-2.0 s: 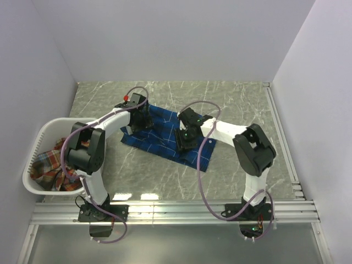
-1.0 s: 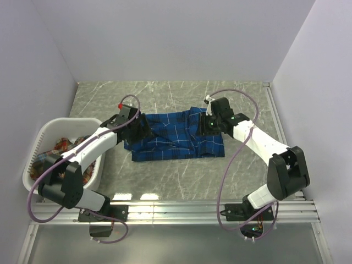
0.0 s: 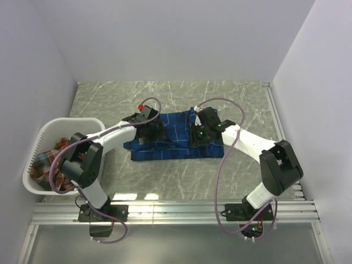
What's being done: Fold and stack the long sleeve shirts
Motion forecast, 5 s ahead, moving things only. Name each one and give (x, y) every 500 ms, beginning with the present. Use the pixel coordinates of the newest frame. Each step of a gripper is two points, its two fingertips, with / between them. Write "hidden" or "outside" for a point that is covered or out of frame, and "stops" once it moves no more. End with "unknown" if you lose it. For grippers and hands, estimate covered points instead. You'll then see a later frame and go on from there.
blue plaid shirt: (176, 135) (176, 135) (175, 136) (175, 136) (174, 136) (173, 135) (172, 134) (170, 133) (168, 132) (168, 133) (172, 135)
robot's left gripper: (151, 143)/(165, 139) (151, 144)/(165, 140) (151, 144)/(165, 140) (150, 140)/(164, 136) (162, 133)/(178, 134) (200, 145)/(211, 157) (203, 152)/(211, 164) (202, 154)/(202, 154) (197, 152)/(197, 152) (199, 148)/(199, 148) (198, 149)/(204, 153)
robot's right gripper: (188, 145)/(195, 145) (185, 148)/(185, 148) (178, 154)/(182, 153) (190, 146)/(194, 146) (200, 137)/(208, 138) (229, 132)/(242, 143) (231, 134)/(243, 146) (223, 138)/(234, 149) (212, 136)/(219, 147) (199, 129)/(205, 139) (203, 131)/(204, 131)

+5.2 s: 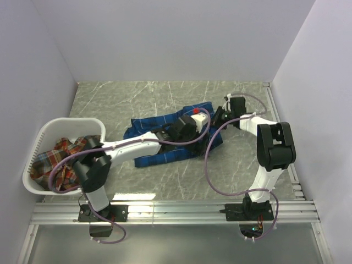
blue plaid shirt: (174, 136) (198, 122) (193, 129) (189, 124) (190, 127) (193, 131) (196, 133) (192, 130) (188, 131) stops
robot's left gripper: (194, 142)/(207, 150) (157, 133)/(171, 132) (154, 142)/(165, 137) (163, 140)/(164, 140) (165, 145)/(165, 145) stops
robot's right gripper: (207, 125)/(207, 125) (220, 101)/(220, 101) (208, 111)/(209, 110) (200, 108)/(201, 108) (190, 122)/(190, 122) (208, 113)/(208, 113) (224, 113)/(224, 113) (208, 115)/(208, 115) (185, 125)/(191, 122) (172, 133)/(179, 130) (181, 131)/(186, 131)

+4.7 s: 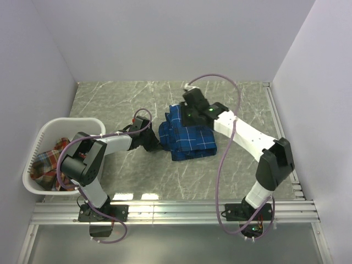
blue plaid shirt: (188, 133) (188, 133) (188, 133) (188, 133) (186, 132) (183, 131) (183, 131) (182, 131) (178, 132) (177, 136) (176, 141)
robot's left gripper: (163, 147)/(163, 147) (164, 147)/(164, 147) (162, 147)/(164, 145) (159, 121)/(170, 115) (169, 119)/(173, 117) (158, 118)/(163, 115) (166, 119)/(178, 115) (171, 152)/(174, 151) (162, 138)/(169, 134) (165, 138)/(171, 135) (163, 146)/(169, 143)
robot's right gripper: (181, 124)/(187, 123) (170, 142)/(175, 142) (170, 135)/(176, 135) (206, 132)/(211, 135) (201, 142)/(205, 144) (199, 149)/(203, 151) (194, 132)/(198, 134) (192, 143)/(195, 145) (188, 118)/(192, 120) (181, 114)/(184, 117) (189, 108)/(191, 112)

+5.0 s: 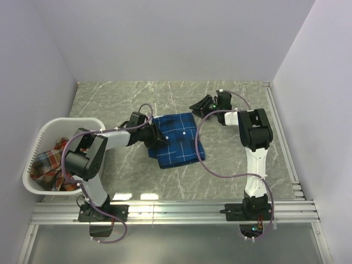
blue plaid shirt: (176, 141) (174, 141) (174, 141) (175, 142) (177, 143) (177, 143) (178, 139) (176, 132) (175, 130) (173, 130) (169, 130)
robot's left gripper: (163, 146)/(168, 143) (159, 124)/(163, 121) (159, 122)/(160, 121) (157, 119)/(157, 119) (152, 115)/(153, 114) (160, 121)/(163, 119) (164, 148)/(166, 147) (150, 124)/(161, 120) (153, 138)/(160, 136) (149, 134)/(154, 132) (137, 116)/(149, 112)
robot's right gripper: (189, 108)/(191, 112) (176, 113)/(179, 115) (159, 149)/(162, 150) (162, 162)/(165, 163) (167, 159)/(170, 159) (193, 151)/(196, 152) (196, 156)/(199, 158) (179, 154)/(182, 156) (191, 134)/(195, 136) (177, 154)/(180, 155) (161, 140)/(165, 141)

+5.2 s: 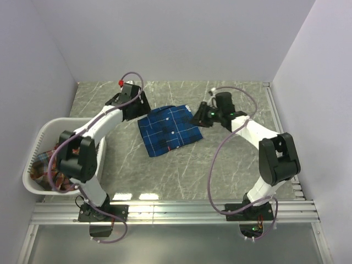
robot's left gripper: (136, 117)/(150, 112) (144, 147)/(153, 143) (139, 133)/(153, 129) (174, 133)/(188, 140) (184, 143)/(194, 151) (185, 144)/(196, 153) (188, 146)/(193, 152) (188, 148)/(191, 151) (188, 147)/(188, 147) stops
robot's right gripper: (188, 123)/(192, 124) (193, 139)/(196, 141) (188, 145)/(192, 147) (216, 127)/(228, 134) (224, 131)/(235, 141) (223, 132)/(234, 142) (223, 134)/(234, 143) (220, 134)/(230, 143) (211, 133)/(217, 145) (192, 127)/(197, 138) (185, 127)/(191, 138)

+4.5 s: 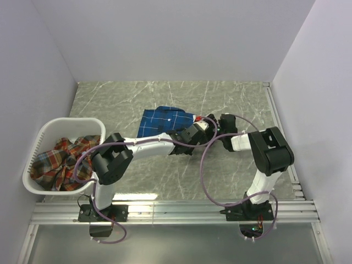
blue plaid shirt: (167, 130) (166, 129) (165, 128) (166, 129) (168, 130) (178, 129) (216, 113) (231, 112) (217, 124) (206, 130) (205, 130)
robot's left gripper: (188, 147)/(188, 147) (186, 146)/(186, 146) (186, 143)/(186, 143) (186, 142)/(186, 142) (190, 144)/(191, 145) (173, 127)/(188, 130) (132, 122)/(149, 118) (131, 121)/(148, 118) (127, 120)/(144, 116) (124, 120)/(142, 115) (126, 114)/(142, 108)
robot's right gripper: (191, 127)/(196, 138) (185, 127)/(191, 137) (179, 126)/(185, 136) (179, 126)/(184, 135) (180, 131)/(181, 132) (191, 127)/(191, 127) (223, 104)/(223, 104) (237, 102)/(237, 102) (198, 127)/(198, 127) (182, 139)/(186, 131) (167, 141)/(174, 134)

